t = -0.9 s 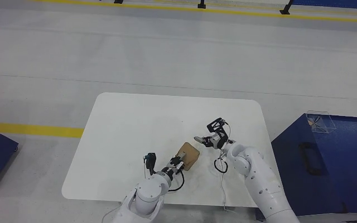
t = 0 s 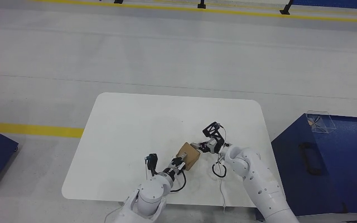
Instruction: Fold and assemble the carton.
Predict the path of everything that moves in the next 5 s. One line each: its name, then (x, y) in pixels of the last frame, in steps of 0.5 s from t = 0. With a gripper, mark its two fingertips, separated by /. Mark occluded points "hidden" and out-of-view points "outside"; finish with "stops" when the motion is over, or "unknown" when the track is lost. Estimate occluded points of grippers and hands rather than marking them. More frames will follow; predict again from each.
small brown cardboard carton: (188, 156) (188, 157) (188, 156) (188, 156) (188, 156) (185, 158) (182, 162) (181, 162) (181, 161) stops
robot's left gripper: (181, 163)/(185, 152) (181, 164)/(186, 152) (180, 166)/(185, 153) (180, 166)/(185, 151) (169, 155)/(183, 144) (163, 147)/(189, 148) (165, 155)/(191, 176) (166, 157)/(190, 177) (167, 157)/(189, 173) (176, 158)/(190, 168) (169, 162)/(187, 165)
robot's right gripper: (190, 145)/(209, 131) (190, 147)/(209, 132) (192, 143)/(211, 129) (190, 147)/(209, 132) (193, 141)/(213, 127) (186, 144)/(206, 128) (180, 148)/(198, 130) (184, 143)/(203, 128) (184, 143)/(203, 128) (186, 142)/(206, 127) (202, 131)/(225, 121)

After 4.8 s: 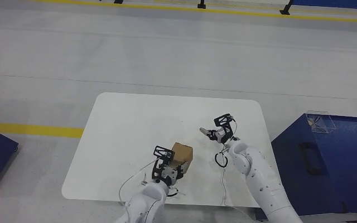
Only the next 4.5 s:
small brown cardboard carton: (181, 157) (181, 163) (181, 166) hidden (183, 155) stops
robot's left gripper: (171, 157)/(187, 163) (165, 163)/(182, 169) (171, 154)/(190, 162) (171, 117)/(207, 126) (177, 141)/(181, 143) (183, 152)/(183, 152) (183, 152)/(184, 152) (184, 144)/(184, 144) (175, 137)/(188, 140) (163, 139)/(199, 147)

